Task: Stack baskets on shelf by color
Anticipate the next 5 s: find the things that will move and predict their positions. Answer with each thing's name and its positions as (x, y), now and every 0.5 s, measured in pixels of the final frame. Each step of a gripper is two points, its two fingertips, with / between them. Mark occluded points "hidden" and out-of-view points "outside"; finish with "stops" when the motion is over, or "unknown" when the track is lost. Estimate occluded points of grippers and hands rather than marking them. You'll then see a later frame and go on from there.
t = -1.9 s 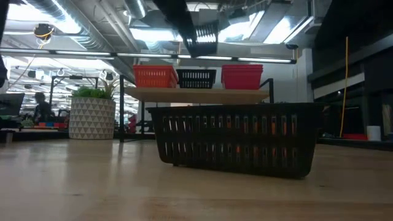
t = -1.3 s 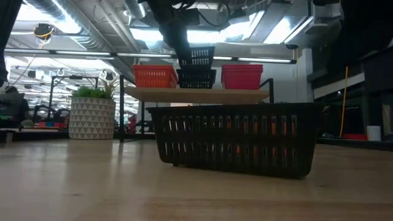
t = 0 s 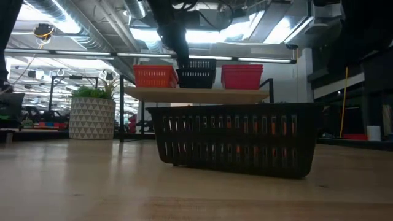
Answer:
black slotted basket: (196, 69) (196, 69) (196, 69) (196, 72) (196, 75) stops
black slotted basket: (236, 139) (236, 139) (236, 139) (236, 139) (236, 139) (211, 137) (169, 135) (135, 133) (136, 133) (139, 129) (148, 106)
orange slotted basket: (261, 136) (261, 136) (261, 136) (261, 136) (261, 136) (258, 136) (254, 135) (250, 135) stops
robot's left gripper: (189, 66)/(188, 65) (193, 51)/(192, 51) (190, 55)/(189, 56) (192, 57)/(192, 58) (185, 42)/(182, 33) (136, 43)/(126, 35) (114, 41)/(103, 33) (153, 83)/(152, 84) (156, 118)/(160, 119) (152, 120)/(156, 122) (134, 138)/(136, 142)
robot's right gripper: (335, 67)/(335, 71) (335, 67)/(335, 71) (335, 67)/(335, 70) (351, 61)/(350, 65) (384, 90)/(382, 94) (286, 159)/(288, 163) (168, 82)/(173, 86) outside outside outside outside

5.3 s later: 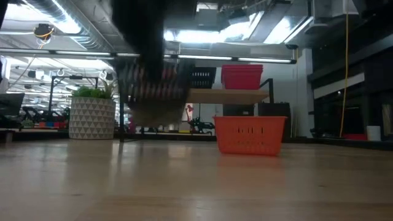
black slotted basket: (154, 91) (193, 24) (193, 51) (194, 58) (195, 63) (196, 72) stops
robot's left gripper: (158, 85)/(158, 85) (200, 19)/(200, 19) (197, 50)/(197, 50) (198, 57)/(198, 57) (196, 63)/(196, 63) (197, 60)/(196, 60) (194, 59)/(194, 59) (191, 21)/(190, 20) (160, 9)/(159, 7) (139, 0)/outside (107, 43)/(103, 39)
robot's right gripper: outside outside outside outside outside outside outside outside (290, 105)/(291, 105) (278, 95)/(278, 94) (230, 116)/(231, 116)

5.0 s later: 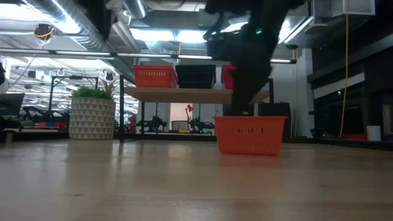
orange slotted basket: (250, 135) (205, 134) (205, 134) (205, 134) (162, 131) (155, 132) (155, 132) (160, 92) (170, 9) (158, 51) (156, 59)
robot's left gripper: (109, 38)/(106, 33) (96, 72)/(91, 68) (150, 60)/(146, 55) (154, 77)/(150, 74) (155, 77)/(151, 73) (153, 94)/(147, 89) (153, 134)/(146, 133) (140, 86)/(140, 86) outside (154, 57)/(154, 57) (152, 64)/(152, 64)
robot's right gripper: (235, 115)/(236, 115) (169, 104)/(171, 106) (241, 75)/(244, 76) (277, 144)/(280, 143) (199, 113)/(202, 116) (225, 101)/(228, 103) (259, 84)/(261, 87) (273, 89)/(276, 92) (276, 92)/(279, 94) stops

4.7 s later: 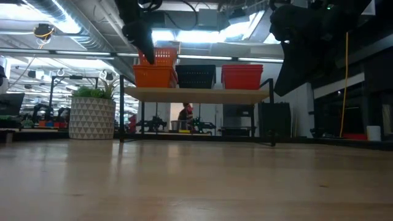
orange slotted basket: (157, 59) (156, 60) (155, 66) (154, 71) stops
robot's left gripper: (154, 64)/(154, 64) (151, 65)/(151, 65) (152, 65)/(150, 64) (161, 35)/(161, 34) (159, 37)/(159, 34) (166, 42)/(165, 38) (126, 15)/(122, 7) (109, 24)/(103, 16) (101, 50)/(95, 44) (102, 63)/(96, 58) (102, 63)/(96, 57)
robot's right gripper: (276, 92)/(279, 94) (277, 92)/(279, 94) (277, 92)/(279, 94) (278, 92)/(280, 94) (269, 81)/(271, 84) (257, 69)/(259, 73) (211, 33)/(213, 37) outside (193, 43)/(194, 44) (202, 65)/(203, 65) (214, 71)/(214, 72)

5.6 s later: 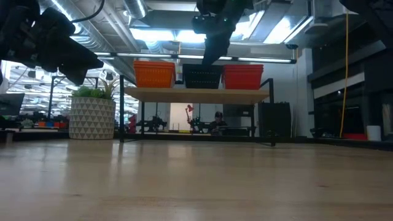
robot's left gripper: (102, 63)/(96, 57) (102, 63)/(96, 57) (102, 64)/(96, 59) (101, 64)/(96, 59) (101, 64)/(95, 59) (101, 65)/(95, 60) (101, 66)/(95, 61) (100, 70)/(95, 64) stops
robot's right gripper: (203, 67)/(204, 68) (189, 68)/(190, 69) (185, 65)/(186, 66) (183, 62)/(184, 63) (185, 64)/(186, 65) (185, 66)/(186, 67) (183, 67)/(184, 68) (200, 33)/(201, 35) (242, 51)/(242, 52) (251, 69)/(252, 69) (258, 71)/(258, 72)

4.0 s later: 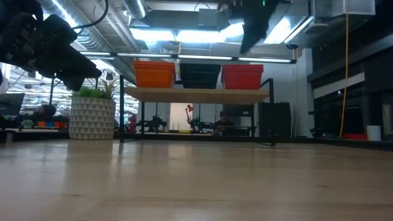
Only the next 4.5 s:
robot's right gripper: (242, 51)/(242, 52) (251, 69)/(252, 69) (258, 71)/(258, 72) (249, 42)/(248, 43) (300, 57)/(299, 59) (316, 39)/(314, 42) (327, 35)/(322, 38) (327, 45)/(322, 48) stops

